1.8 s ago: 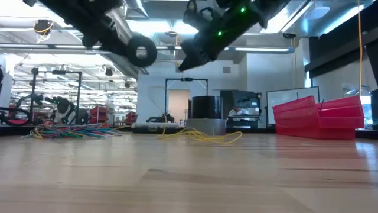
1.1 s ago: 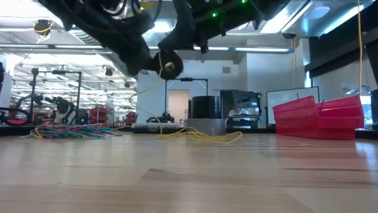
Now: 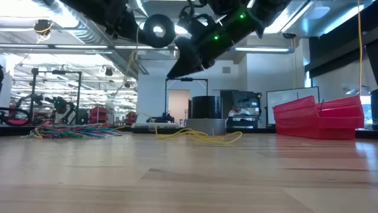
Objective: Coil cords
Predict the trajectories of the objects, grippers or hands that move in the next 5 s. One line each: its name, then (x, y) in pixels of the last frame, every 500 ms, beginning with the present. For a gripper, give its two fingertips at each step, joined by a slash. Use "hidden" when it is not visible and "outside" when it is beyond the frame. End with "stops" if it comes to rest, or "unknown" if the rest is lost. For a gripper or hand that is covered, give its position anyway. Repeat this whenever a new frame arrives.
black spool: (159, 31) (158, 32) (158, 32) (158, 31) (157, 29) (156, 27) (156, 21) (155, 14) (154, 14) (154, 15) (148, 9)
robot's left gripper: (152, 43)/(152, 43) (152, 44)/(152, 44) (151, 44)/(151, 44) (152, 44)/(152, 44) (152, 43)/(152, 43) (152, 43)/(152, 43) (150, 32)/(150, 32) (150, 34)/(150, 34) (149, 33)/(149, 33) (150, 32)/(150, 32) (151, 20)/(151, 20)
robot's right gripper: (170, 76)/(172, 76) (141, 51)/(145, 58) (133, 50)/(134, 59) (132, 50)/(135, 58) (132, 49)/(133, 53) (127, 49)/(128, 49) (143, 75)/(143, 75) (150, 91)/(152, 91) (123, 59)/(127, 62) (119, 66)/(122, 69) (126, 75)/(126, 75)

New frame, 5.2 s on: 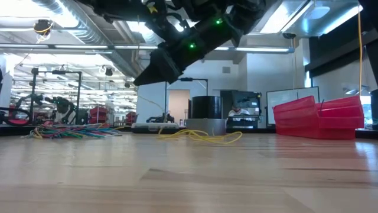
black spool: (144, 5) (136, 8) (136, 11) (142, 26) (154, 49) (169, 50) (171, 39) (164, 30) (161, 23) (161, 21) (161, 20)
yellow cord: (179, 132) (185, 131) (186, 131) (187, 129) (189, 124) (187, 122) (186, 123) (186, 125) (181, 129) (178, 130) (178, 130)
robot's left gripper: (144, 16)/(144, 16) (134, 22)/(134, 22) (134, 23)/(134, 23) (138, 43)/(138, 43) (150, 57)/(150, 57) (163, 57)/(163, 57) (170, 47)/(170, 47) (156, 33)/(156, 33) stops
robot's right gripper: (137, 83)/(137, 82) (157, 78)/(157, 78) (168, 69)/(168, 69) (172, 49)/(172, 49) (166, 24)/(166, 24) (155, 28)/(155, 28) (154, 32)/(154, 33) (169, 56)/(169, 55) (174, 59)/(176, 58) (169, 64)/(171, 66) (144, 75)/(147, 77)

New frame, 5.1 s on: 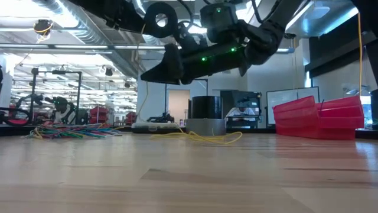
black spool: (161, 20) (161, 21) (144, 22) (148, 43) (159, 49) (171, 43) (177, 35) (174, 25) (171, 19) (169, 19) (166, 19)
yellow cord: (178, 130) (178, 130) (193, 124) (193, 125) (191, 125) (190, 126) (189, 126) (189, 126) (187, 128) (190, 125) (194, 121)
robot's left gripper: (154, 32)/(154, 32) (154, 33)/(154, 33) (137, 34)/(137, 34) (139, 54)/(139, 54) (155, 57)/(155, 57) (167, 52)/(167, 52) (171, 44)/(171, 44) (166, 34)/(166, 34) (164, 32)/(164, 32) (160, 31)/(160, 31) (159, 31)/(159, 31)
robot's right gripper: (144, 77)/(148, 78) (149, 85)/(150, 85) (176, 74)/(176, 74) (184, 52)/(185, 52) (169, 28)/(170, 28) (163, 31)/(163, 31) (163, 37)/(163, 37) (165, 54)/(165, 54) (170, 64)/(171, 63) (193, 65)/(195, 61) (186, 64)/(187, 64)

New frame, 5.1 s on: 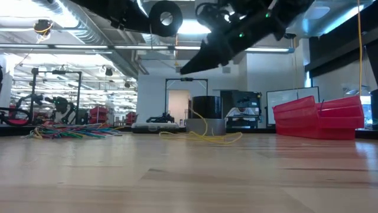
black spool: (165, 19) (165, 20) (165, 20) (165, 20) (165, 21) (158, 37) (164, 45) (179, 48) (177, 20) (162, 18) (161, 17)
yellow cord: (195, 121) (196, 120) (196, 120) (196, 120) (197, 120) (192, 122) (187, 123) (182, 125) stops
robot's left gripper: (159, 31)/(159, 31) (159, 33)/(159, 33) (159, 33)/(159, 33) (159, 33)/(159, 33) (158, 34)/(158, 34) (150, 49)/(150, 49) (155, 58)/(155, 58) (172, 55)/(172, 55) (169, 31)/(169, 31) (154, 31)/(154, 31) (154, 30)/(154, 30)
robot's right gripper: (182, 71)/(182, 71) (179, 76)/(180, 77) (185, 68)/(185, 71) (181, 67)/(182, 70) (183, 73)/(183, 74) (195, 58)/(195, 58) (176, 21)/(176, 21) (161, 26)/(161, 26) (163, 40)/(164, 40) (171, 44)/(171, 45) (185, 52)/(188, 52)

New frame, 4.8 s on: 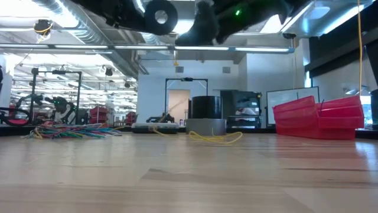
black spool: (161, 17) (161, 17) (160, 18) (158, 21) (149, 49) (158, 60) (159, 59) (166, 50) (162, 41) (157, 33) (151, 24)
yellow cord: (185, 122) (182, 124) (182, 124) (185, 123) (188, 122) (188, 123) (184, 122) (181, 125) (178, 127) (176, 129) (173, 130)
robot's left gripper: (155, 30)/(155, 30) (154, 30)/(154, 30) (154, 31)/(154, 31) (152, 35)/(152, 35) (142, 57)/(142, 57) (153, 71)/(153, 71) (154, 68)/(154, 68) (161, 62)/(161, 62) (160, 50)/(160, 50) (147, 41)/(147, 41) (148, 40)/(148, 40)
robot's right gripper: (176, 44)/(179, 45) (171, 67)/(173, 68) (164, 81)/(166, 81) (179, 76)/(179, 76) (185, 39)/(185, 39) (178, 27)/(178, 27) (169, 25)/(170, 25) (155, 33)/(156, 33) (150, 48)/(150, 48) (159, 56)/(159, 55) (169, 68)/(173, 63)

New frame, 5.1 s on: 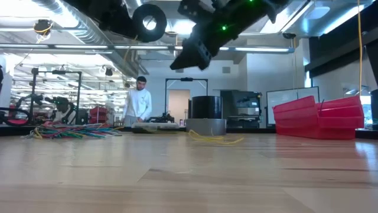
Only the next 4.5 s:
black spool: (149, 22) (151, 21) (152, 20) (149, 21) (143, 24) (142, 40) (152, 52) (166, 54) (160, 44) (149, 33)
yellow cord: (172, 130) (172, 131) (172, 131) (179, 128) (198, 118) (210, 116) (211, 116) (204, 119) stops
robot's left gripper: (148, 40)/(148, 40) (150, 37)/(150, 37) (150, 37)/(150, 37) (150, 37)/(150, 37) (140, 38)/(140, 38) (139, 52)/(139, 52) (147, 66)/(147, 66) (162, 67)/(162, 67) (159, 42)/(159, 42) (145, 45)/(145, 45)
robot's right gripper: (173, 68)/(177, 62) (143, 87)/(147, 88) (130, 89)/(134, 89) (134, 94)/(134, 94) (173, 89)/(173, 88) (181, 59)/(182, 59) (170, 32)/(170, 32) (152, 34)/(152, 35) (153, 57)/(153, 57) (159, 60)/(159, 60)

